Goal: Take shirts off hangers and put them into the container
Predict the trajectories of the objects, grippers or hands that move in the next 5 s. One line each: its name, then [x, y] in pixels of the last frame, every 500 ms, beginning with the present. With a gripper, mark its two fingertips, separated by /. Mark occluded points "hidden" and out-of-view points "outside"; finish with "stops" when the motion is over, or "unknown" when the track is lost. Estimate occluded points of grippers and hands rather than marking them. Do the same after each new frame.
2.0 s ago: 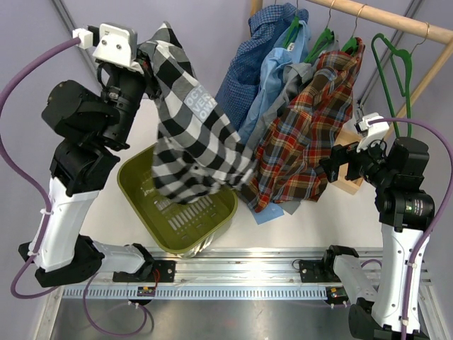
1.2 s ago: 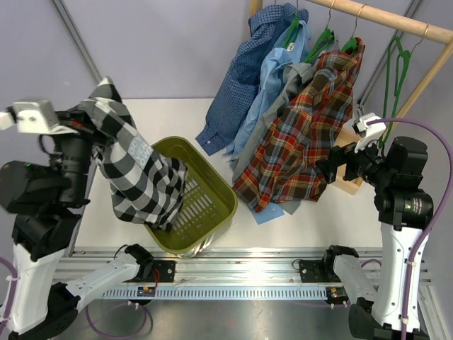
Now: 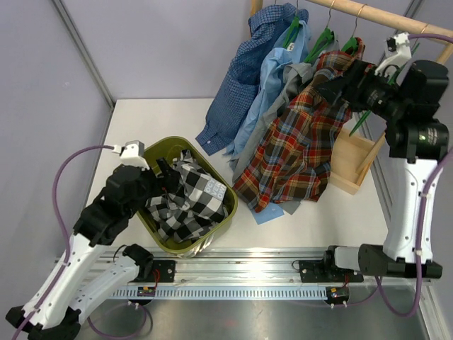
red plaid shirt: [303, 136] [303, 136] [303, 139] [311, 139] [312, 140] [312, 143] [310, 150] [307, 158] [300, 168] [280, 185] [279, 184]
green hanger: [341, 72] [341, 72] [344, 72] [347, 70] [344, 69] [337, 74] [321, 92] [305, 109] [285, 127] [252, 148] [251, 147]
green hanger: [389, 85] [393, 85] [391, 84] [399, 83] stops
robot's left gripper: [155, 177]/[180, 173] [136, 164]/[165, 163] [148, 157]/[175, 160] [155, 151]/[182, 157] [161, 153]/[187, 161] [166, 152]/[190, 162] [172, 150]/[196, 161] [184, 133]/[206, 152] [175, 110]/[199, 141] [162, 138]/[182, 171] [192, 148]/[200, 170]
robot's right gripper: [315, 87]/[337, 90] [308, 76]/[336, 81] [322, 88]/[344, 93] [348, 99]/[353, 99] [344, 100]/[344, 100] [346, 94]/[346, 94] [358, 110]/[359, 110] [362, 170]/[362, 170] [327, 172]/[328, 171] [305, 160]/[306, 159] [303, 152]/[304, 152]

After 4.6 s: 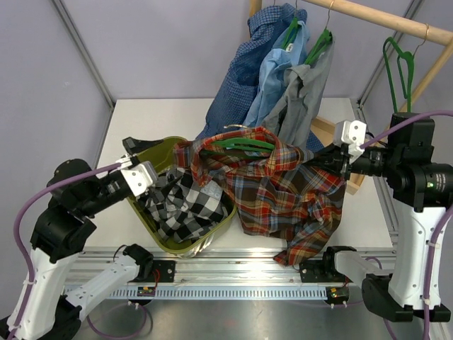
red plaid shirt: [277, 187] [279, 184] [281, 181] [280, 168] [281, 167] [282, 168] [282, 170] [280, 175] [280, 181] [280, 187] [282, 186]
green hanger: [248, 150] [251, 146] [254, 143] [256, 134] [258, 134] [259, 134] [260, 137] [260, 144] [258, 153] [257, 162] [260, 159]
green hanger: [400, 85] [396, 84] [392, 82] stops
robot's left gripper: [165, 141]/[184, 174] [196, 149]/[202, 168] [207, 158]/[207, 159] [218, 157]/[219, 157] [226, 163]/[226, 163] [226, 165]/[226, 166] [230, 164]/[231, 165] [225, 167]/[225, 168] [214, 174]/[215, 175] [215, 176]/[215, 177] [218, 163]/[220, 170]
robot's right gripper: [305, 159]/[305, 158] [303, 152]/[303, 151] [300, 159]/[303, 144] [303, 134]/[322, 113] [285, 127]/[300, 121] [278, 122]/[278, 122] [250, 127]/[250, 127] [277, 190]/[280, 168] [290, 175]/[293, 143] [272, 171]/[270, 150] [274, 166]/[274, 166]

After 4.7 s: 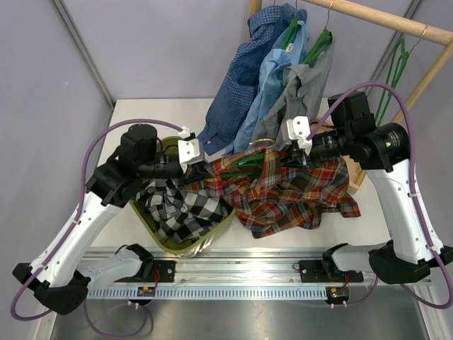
red plaid shirt: [280, 189] [283, 184] [287, 179] [287, 180] [287, 186] [287, 186] [287, 187] [286, 187] [284, 181] [289, 182] [295, 191]
green hanger: [256, 166] [263, 152] [270, 139] [268, 142] [265, 151] [261, 150] [261, 151] [263, 150] [270, 132] [271, 134] [265, 156]
robot's left gripper: [217, 172]/[217, 173] [207, 137]/[221, 163] [224, 143]/[244, 158] [227, 140]/[227, 140] [203, 134]/[203, 134] [208, 141]/[208, 141] [204, 144]/[205, 144] [213, 147]/[213, 147] [212, 146]/[212, 146] [183, 145]/[199, 162] [206, 140]/[216, 172]
robot's right gripper: [270, 164]/[270, 164] [283, 162]/[283, 161] [289, 151]/[290, 150] [289, 151]/[289, 151] [293, 163]/[293, 163] [294, 155]/[294, 155] [295, 155]/[295, 155] [297, 160]/[297, 160] [294, 151]/[294, 151] [310, 127]/[311, 127] [292, 162]/[292, 162]

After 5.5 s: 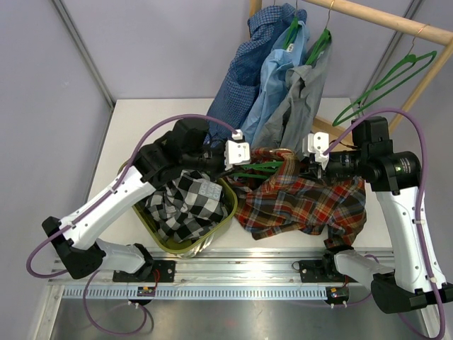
red plaid shirt: [296, 195] [290, 191] [287, 187] [286, 183] [285, 180] [287, 180] [285, 190] [283, 202] [282, 207] stops
green hanger: [265, 169] [242, 164] [230, 161] [232, 160] [229, 162] [220, 164] [219, 157] [231, 153] [242, 165] [248, 177] [247, 175]
robot's left gripper: [244, 167]/[244, 170] [223, 170]/[223, 170] [208, 171]/[208, 171] [218, 170]/[218, 170] [218, 170]/[218, 171] [188, 186]/[188, 186] [161, 180]/[161, 181] [197, 165]/[197, 166] [199, 176]/[200, 176] [203, 181]/[203, 181] [207, 178]/[207, 178]
robot's right gripper: [289, 173]/[289, 173] [292, 180]/[294, 164] [283, 173]/[291, 154] [258, 153]/[269, 147] [255, 143]/[255, 143] [310, 119]/[310, 119] [297, 168]/[297, 168] [295, 187]/[303, 168] [295, 196]/[299, 162] [289, 183]/[289, 156] [287, 175]/[286, 166]

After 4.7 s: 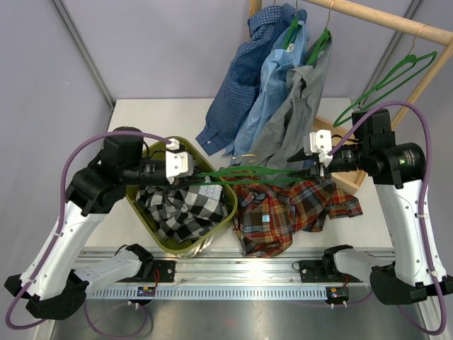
green hanger: [248, 176] [246, 175] [260, 164] [299, 137] [338, 111] [353, 88] [351, 71] [359, 75] [368, 79] [355, 70] [367, 73]
robot's left gripper: [206, 179]/[206, 179] [208, 175]/[208, 176] [194, 148]/[203, 175] [158, 124]/[186, 148] [161, 131]/[189, 151] [165, 129]/[192, 150] [168, 130]/[195, 151] [178, 135]/[201, 157] [200, 147]/[215, 174] [249, 176]/[254, 207] [274, 208]/[273, 235]
robot's right gripper: [288, 174]/[287, 161] [284, 180]/[284, 172] [291, 187]/[291, 187] [324, 147]/[324, 147] [353, 136]/[353, 136] [342, 115]/[342, 115] [345, 86]/[345, 86] [351, 83]/[351, 83] [331, 89]/[350, 98] [315, 136]/[344, 126] [310, 164]/[335, 149]

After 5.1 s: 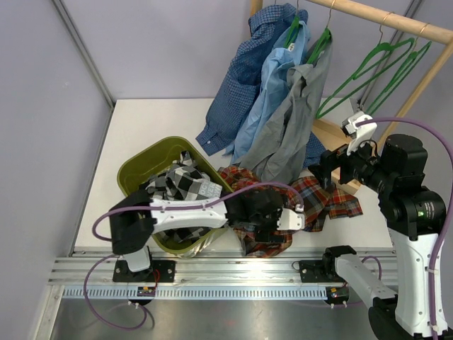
red plaid shirt: [282, 209] [277, 202] [272, 195] [190, 116] [117, 102] [99, 102] [106, 95] [129, 92] [142, 110] [155, 141] [168, 172]
green hanger: [368, 72] [363, 71] [358, 69] [361, 74] stops
robot's left gripper: [273, 208]/[272, 235] [272, 227]/[272, 228] [263, 193]/[263, 194] [160, 72]/[161, 73] [59, 46]/[61, 46] outside outside outside [123, 11]/[124, 11] [107, 104]/[108, 104] [169, 155]/[169, 155]
robot's right gripper: [310, 165]/[335, 150] [310, 168]/[336, 153] [314, 160]/[341, 146] [315, 152]/[343, 140] [314, 152]/[342, 140] [312, 155]/[339, 144] [313, 157]/[341, 147] [314, 158]/[342, 147] [316, 159]/[344, 148] [315, 160]/[343, 149] [308, 163]/[334, 149]

